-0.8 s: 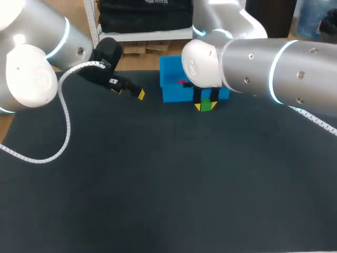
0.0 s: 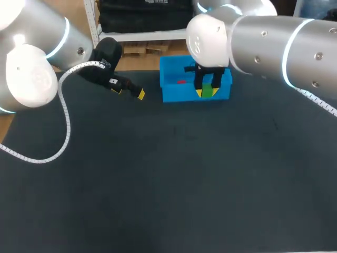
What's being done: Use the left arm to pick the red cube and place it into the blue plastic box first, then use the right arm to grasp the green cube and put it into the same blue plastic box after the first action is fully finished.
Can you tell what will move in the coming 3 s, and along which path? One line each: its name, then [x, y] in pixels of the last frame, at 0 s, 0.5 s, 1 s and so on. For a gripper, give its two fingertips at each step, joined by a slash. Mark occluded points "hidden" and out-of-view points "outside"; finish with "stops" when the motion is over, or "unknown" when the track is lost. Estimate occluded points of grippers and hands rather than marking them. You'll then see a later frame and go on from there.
green cube: [207, 91] [208, 80] [210, 68] [212, 56] [213, 48] [211, 43] [212, 42]
right gripper: [201, 97]/[213, 96] [202, 86]/[214, 85] [203, 74]/[216, 72] [205, 62]/[217, 60] [205, 54]/[218, 52] [203, 50]/[216, 48] [204, 48]/[216, 46]

